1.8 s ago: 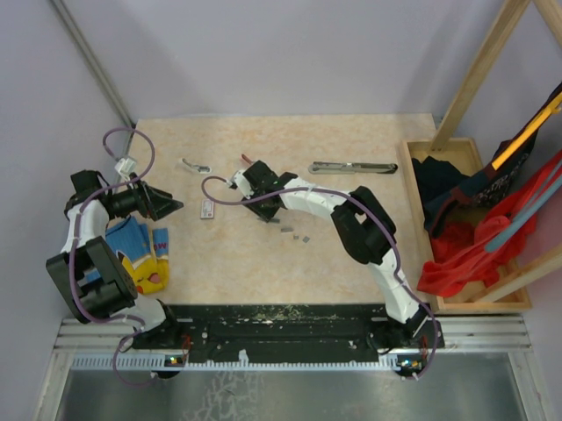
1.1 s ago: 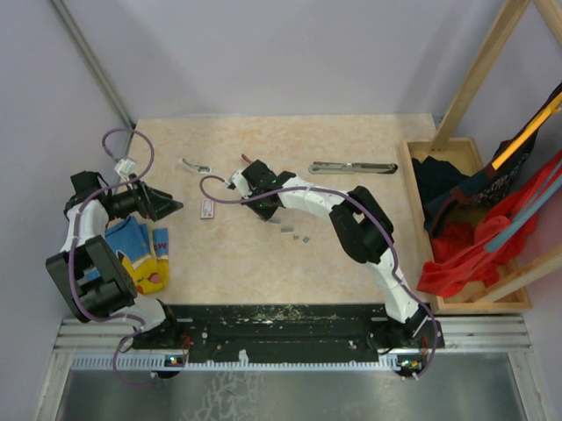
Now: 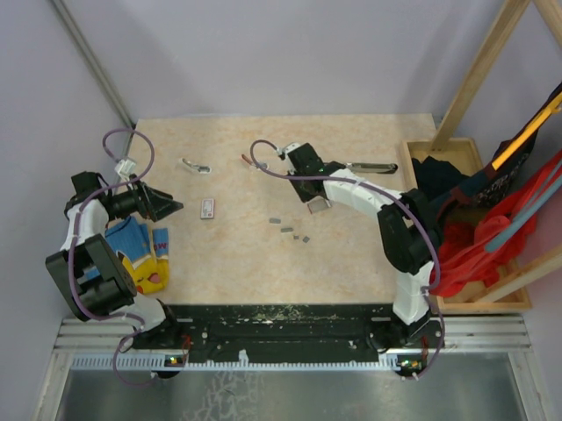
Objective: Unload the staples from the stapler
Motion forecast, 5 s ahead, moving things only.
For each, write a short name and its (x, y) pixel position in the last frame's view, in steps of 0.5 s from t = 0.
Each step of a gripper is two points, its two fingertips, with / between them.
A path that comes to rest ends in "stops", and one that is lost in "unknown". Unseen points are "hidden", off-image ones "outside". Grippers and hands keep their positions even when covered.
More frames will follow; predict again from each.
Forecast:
robot's right gripper: (305, 194)/(306, 193) (317, 196)/(318, 195) (316, 200)/(317, 200) (315, 203)/(316, 203) (316, 206)/(316, 205) (313, 207)/(319, 205) (309, 198)/(317, 193) (293, 207)/(297, 198) (283, 224)/(284, 216) (283, 231)/(283, 226) (282, 230)/(283, 224)

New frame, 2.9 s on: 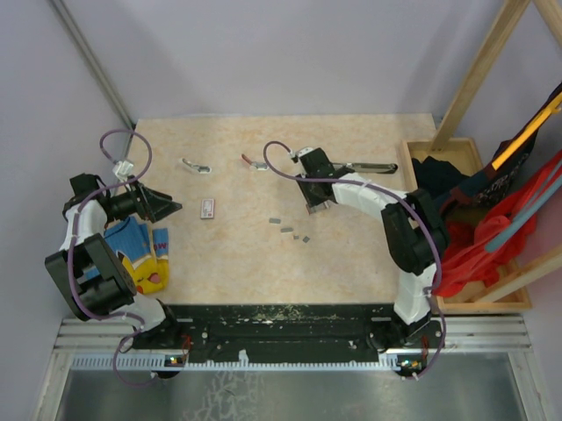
robot's right gripper: (311, 200)/(319, 196) (295, 205)/(300, 197) (284, 223)/(285, 214) (282, 231)/(283, 226) (282, 230)/(283, 225) (283, 230)/(284, 225) (284, 231)/(285, 227) (286, 232)/(286, 231) (286, 235)/(287, 233) (285, 234)/(286, 230) (285, 231)/(287, 223)

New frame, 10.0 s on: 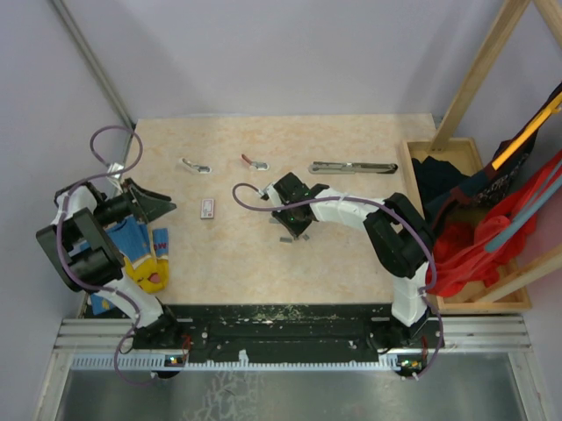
robot's left gripper: (170, 197)/(175, 203) (169, 198)/(173, 203) (161, 199)/(172, 202) stops
robot's right gripper: (292, 234)/(296, 229) (294, 235)/(298, 231) (293, 233)/(298, 226) (296, 246)/(308, 225) (299, 246)/(311, 223) (300, 242)/(313, 219) (302, 238)/(315, 216) (296, 234)/(311, 212) (293, 241)/(309, 223) (296, 241)/(308, 229) (297, 240)/(305, 232)

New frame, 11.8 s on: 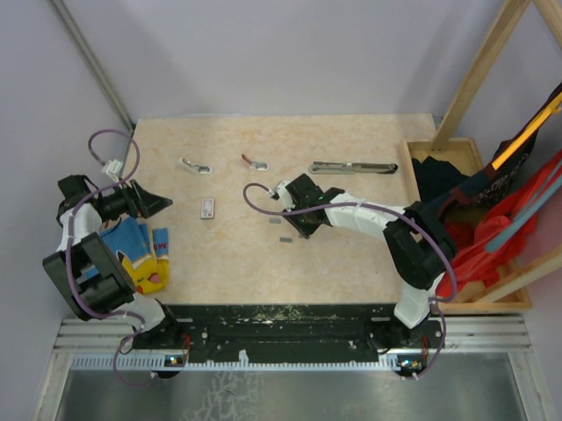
robot's right gripper: (302, 232)/(307, 226) (302, 233)/(309, 225) (307, 234)/(312, 228) (307, 234)/(310, 232) (309, 231)/(310, 231) (310, 223)/(314, 219) (308, 235)/(316, 226) (307, 238)/(314, 230) (307, 236)/(310, 232) (308, 234)/(311, 231) (311, 225)/(314, 222)

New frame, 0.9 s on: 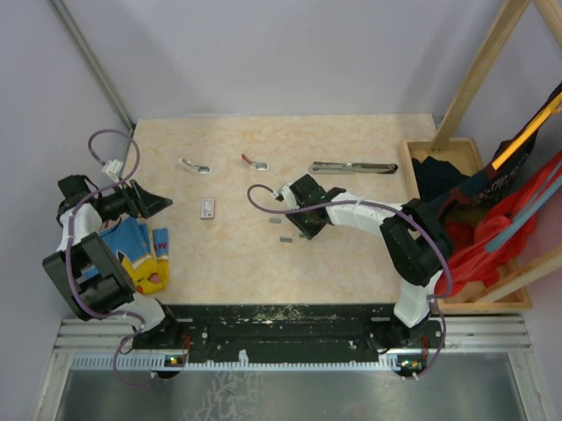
robot's right gripper: (307, 234)/(312, 228) (307, 235)/(310, 231) (308, 232)/(309, 232) (312, 220)/(313, 219) (308, 234)/(315, 226) (307, 238)/(315, 230) (307, 236)/(310, 232) (308, 234)/(311, 231) (311, 228)/(314, 225) (314, 207)/(318, 204) (314, 206)/(318, 203)

